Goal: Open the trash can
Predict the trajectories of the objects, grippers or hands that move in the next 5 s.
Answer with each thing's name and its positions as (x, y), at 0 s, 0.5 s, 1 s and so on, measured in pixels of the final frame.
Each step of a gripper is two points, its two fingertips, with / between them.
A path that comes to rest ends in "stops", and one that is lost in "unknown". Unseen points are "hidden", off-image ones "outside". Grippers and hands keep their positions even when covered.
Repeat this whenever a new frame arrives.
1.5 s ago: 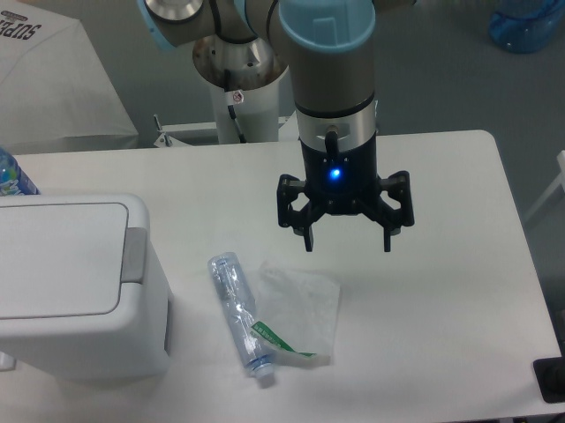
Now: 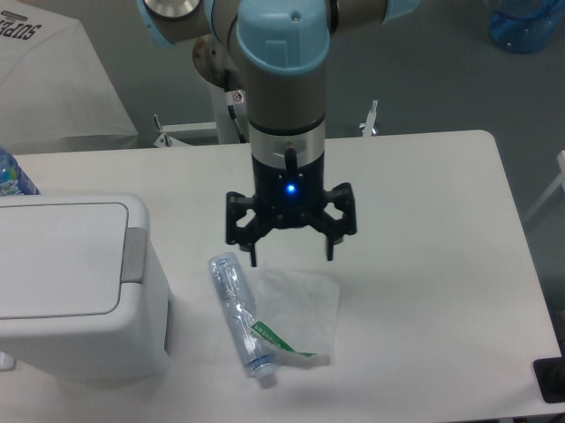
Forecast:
gripper: (327, 254)/(258, 260) (278, 243)/(210, 249) (231, 247)/(162, 248) (223, 249)/(154, 249) (217, 252)/(148, 254) (216, 255)/(148, 257) (216, 256)/(148, 257) (213, 256)/(145, 258) (213, 257)/(144, 259) (234, 257)/(160, 259) (330, 240)/(260, 239)

